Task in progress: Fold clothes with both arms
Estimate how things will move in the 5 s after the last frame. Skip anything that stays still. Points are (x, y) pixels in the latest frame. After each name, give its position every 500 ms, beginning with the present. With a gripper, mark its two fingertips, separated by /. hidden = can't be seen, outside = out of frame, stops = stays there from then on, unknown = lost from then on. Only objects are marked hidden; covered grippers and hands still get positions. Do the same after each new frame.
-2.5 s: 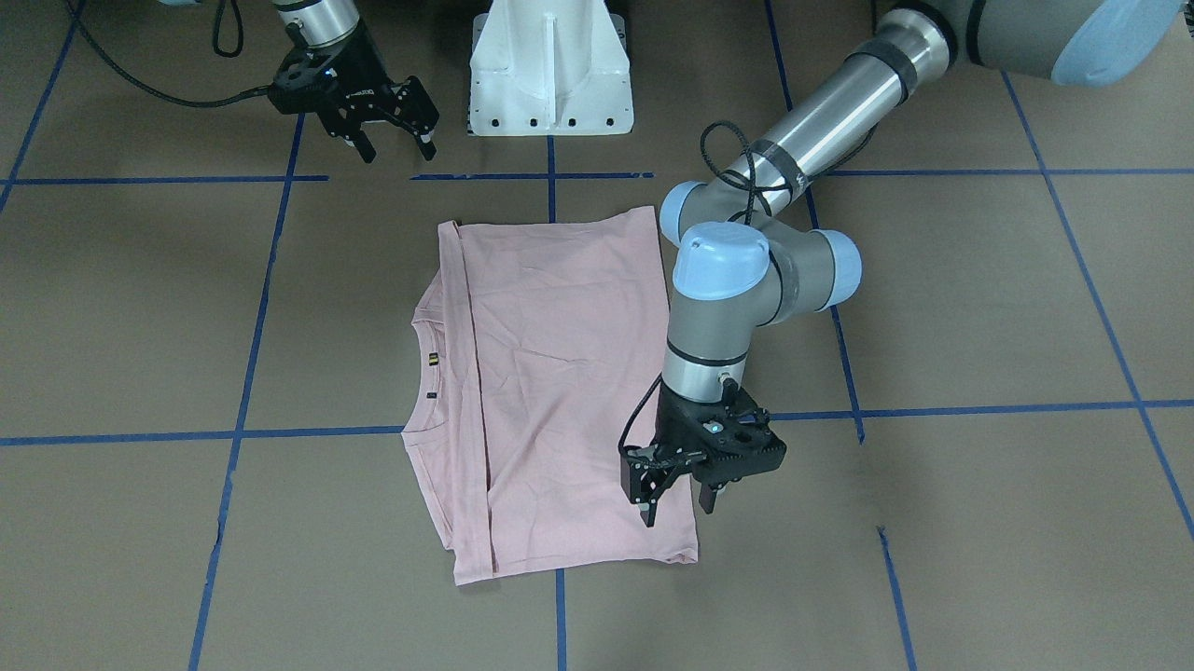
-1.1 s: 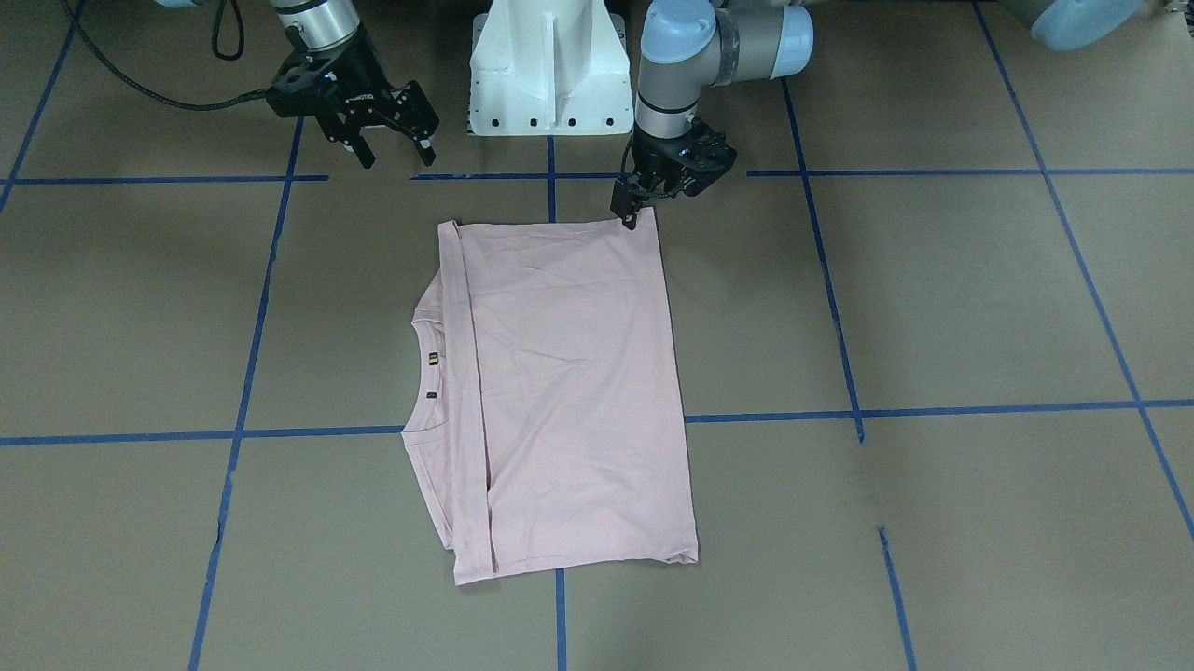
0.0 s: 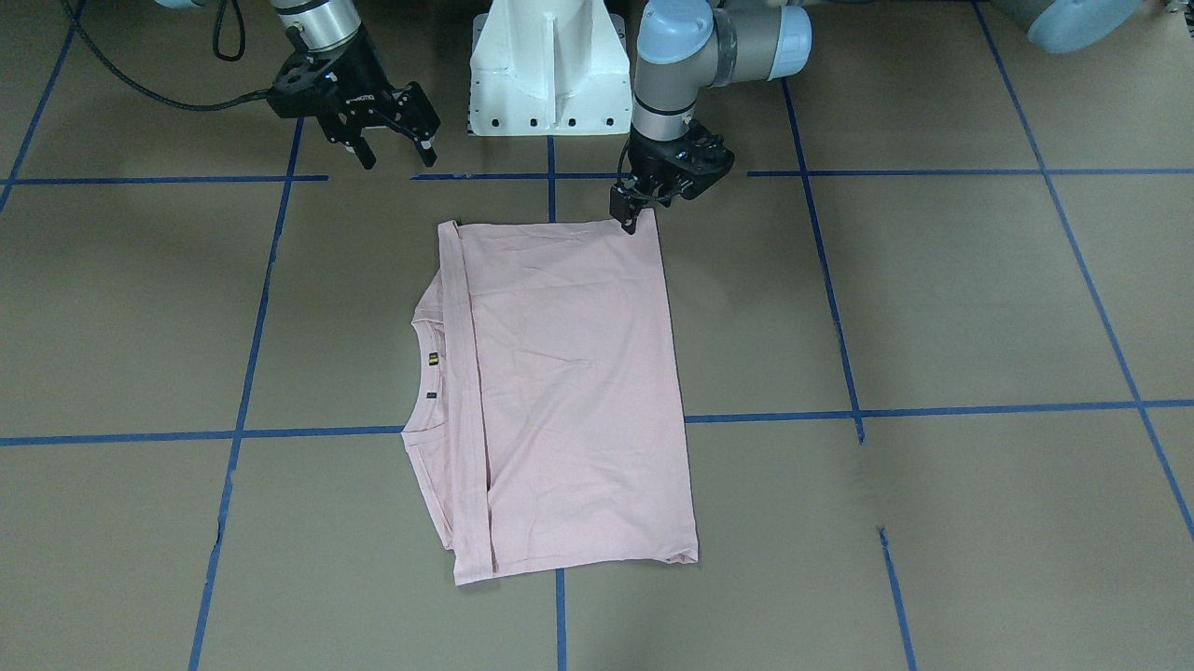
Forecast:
robot's left gripper: (661, 206)/(628, 231) (662, 212)/(630, 236) (646, 223)/(640, 228) stops
robot's right gripper: (433, 167)/(376, 170) (432, 168)/(376, 171) (431, 168)/(375, 171) (432, 183)/(377, 182) (476, 210)/(420, 200) (497, 248)/(442, 231) (496, 257)/(442, 236) (492, 258)/(439, 236) (483, 256)/(452, 243) (479, 252)/(457, 243) (493, 253)/(442, 232)

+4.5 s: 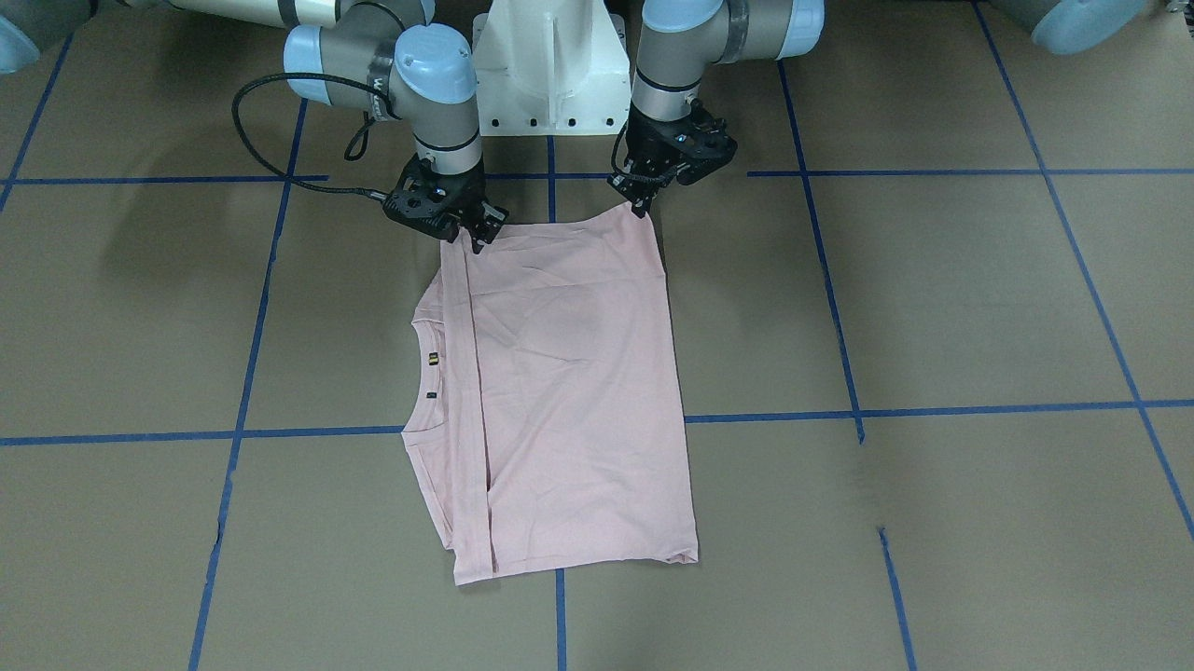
pink t-shirt: (554, 397) (554, 397) (554, 397) (553, 395) (551, 390) (550, 382) (549, 366) (549, 321) (549, 290) (550, 316) (548, 345)
robot's left gripper: (639, 215)/(639, 216) (640, 216)/(639, 217) (640, 216)/(640, 217) (640, 216)/(639, 217) (640, 216)/(639, 217) (637, 210)/(636, 211) (638, 180)/(638, 181) (629, 116)/(628, 116) (629, 120)/(628, 121) (638, 193)/(637, 193) (643, 241)/(642, 241)
robot's right gripper: (480, 252)/(457, 243) (493, 253)/(441, 232) (492, 256)/(439, 234) (485, 255)/(448, 240) (478, 250)/(461, 243) (478, 238)/(474, 237) (475, 210)/(471, 209) (483, 145)/(479, 145) (477, 173)/(473, 172) (481, 239)/(477, 238) (479, 296)/(475, 295)

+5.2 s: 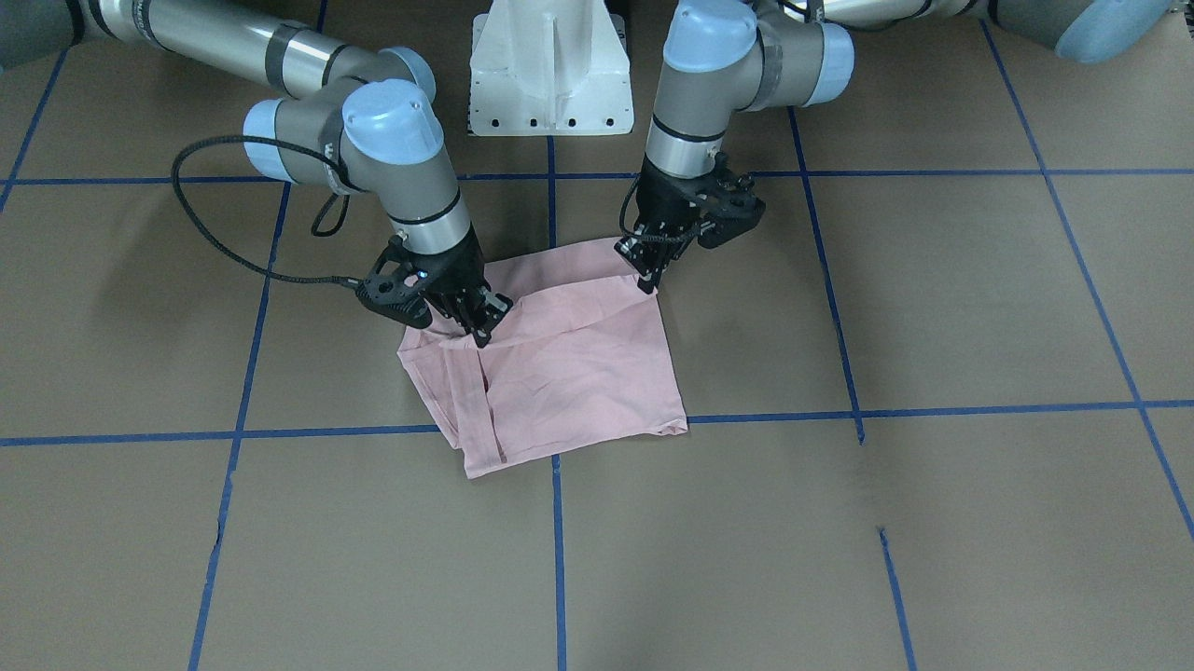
pink t-shirt: (547, 358) (553, 399) (560, 439) (563, 475) (554, 497) stops
robot's left gripper: (646, 284)/(645, 285) (679, 379)/(679, 379) (690, 419)/(690, 420) (690, 456)/(690, 457) (726, 500)/(694, 523) (754, 501)/(702, 538) (803, 417)/(745, 439) (926, 330)/(858, 340) (1149, 277)/(1064, 270) outside/(1174, 224) outside
robot's right gripper: (485, 343)/(482, 341) (492, 451)/(488, 450) (511, 481)/(507, 479) (490, 513)/(485, 510) (492, 578)/(463, 562) (492, 608)/(426, 573) (375, 551)/(295, 535) (119, 417)/(23, 421) outside outside outside

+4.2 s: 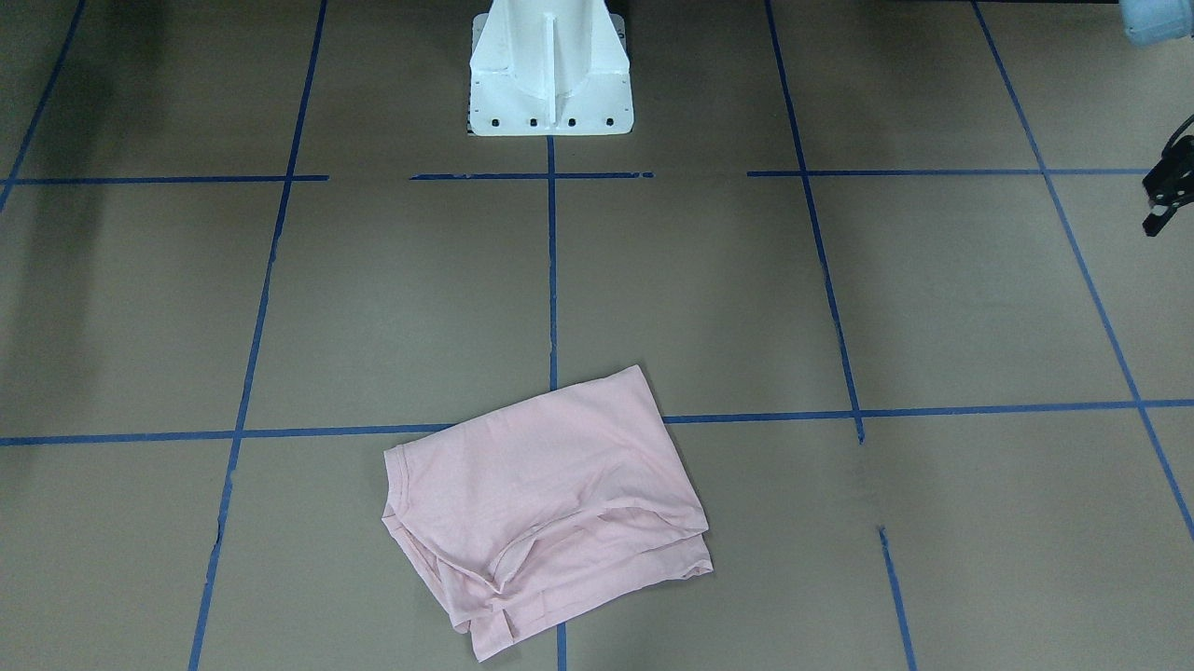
robot's left gripper: outside/(1147, 236) outside/(1190, 238) outside outside outside outside outside outside outside stops

